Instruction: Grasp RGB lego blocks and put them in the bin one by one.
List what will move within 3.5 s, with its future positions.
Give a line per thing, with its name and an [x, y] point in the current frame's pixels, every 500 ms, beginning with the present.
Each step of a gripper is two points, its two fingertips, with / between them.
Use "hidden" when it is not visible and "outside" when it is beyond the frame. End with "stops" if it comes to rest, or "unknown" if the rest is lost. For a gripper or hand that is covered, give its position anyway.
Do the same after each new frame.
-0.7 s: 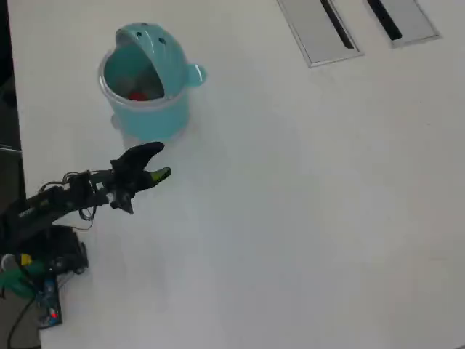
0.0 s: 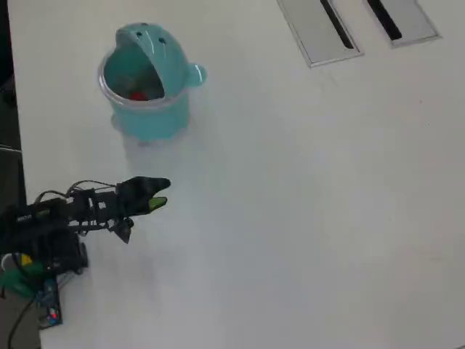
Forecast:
gripper: [172, 182]/[169, 193] [175, 203]/[170, 213] [168, 213]/[165, 224] [158, 215]/[155, 226] [157, 219]/[155, 230] [155, 220]/[149, 232] [151, 213]/[145, 225] [151, 214]/[144, 225]

